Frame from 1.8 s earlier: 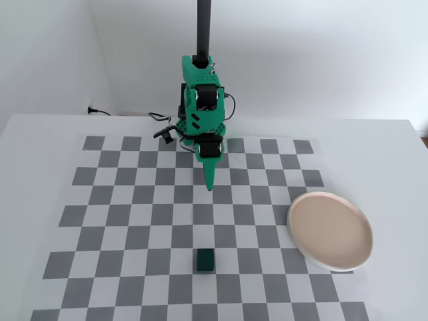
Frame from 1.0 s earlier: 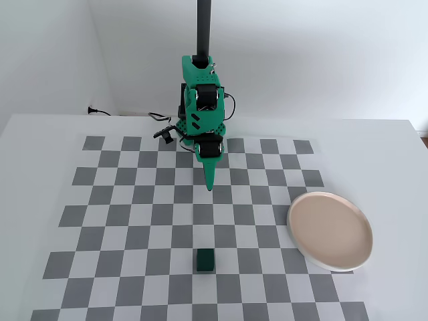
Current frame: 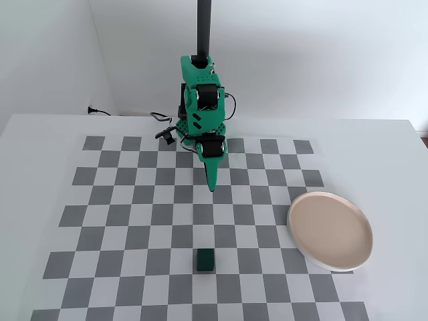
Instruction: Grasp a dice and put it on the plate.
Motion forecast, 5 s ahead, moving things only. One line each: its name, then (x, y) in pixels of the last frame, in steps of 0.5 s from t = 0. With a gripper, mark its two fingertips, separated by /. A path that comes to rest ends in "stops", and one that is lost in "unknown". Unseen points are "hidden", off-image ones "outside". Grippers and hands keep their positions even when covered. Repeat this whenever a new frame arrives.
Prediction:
gripper: (211, 192)/(211, 192) (205, 193)/(205, 193) (201, 195)/(208, 197) (202, 197)/(221, 198) (202, 197)/(225, 197) (202, 197)/(226, 197) (203, 200)/(227, 200) (191, 227)/(223, 230) (189, 247)/(227, 250) (192, 257)/(228, 259) (198, 263)/(232, 264)

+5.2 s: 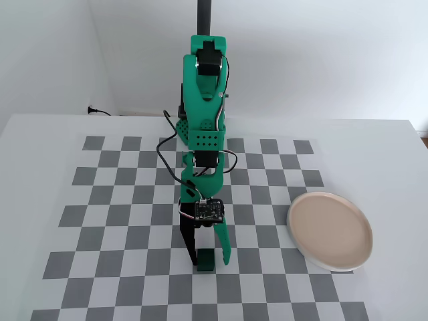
dark green cube: (205, 259) (205, 262) (235, 247) (266, 232) (295, 219) (315, 217) (334, 215) (343, 214) stops
gripper: (198, 266)/(226, 266) (198, 268)/(211, 269) (202, 264)/(216, 264) (246, 250)/(260, 247) (292, 226)/(304, 221) (314, 220)/(324, 213) (326, 215)/(344, 200) (324, 217)/(343, 202) (313, 226)/(324, 220) (286, 238)/(286, 238) (265, 230)/(265, 230)

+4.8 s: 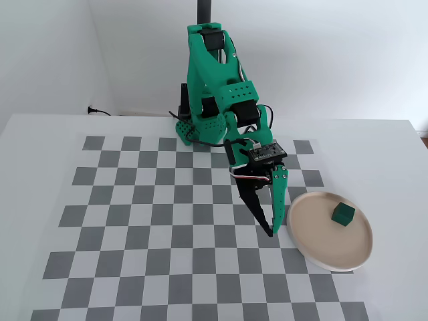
gripper: (273, 235)/(273, 235) (252, 228)/(252, 228) (245, 220)/(245, 220) (238, 213)/(238, 213) (227, 205)/(227, 205) (224, 196)/(224, 196) (220, 195)/(220, 195) (207, 195)/(207, 195) (199, 193)/(199, 193) stops

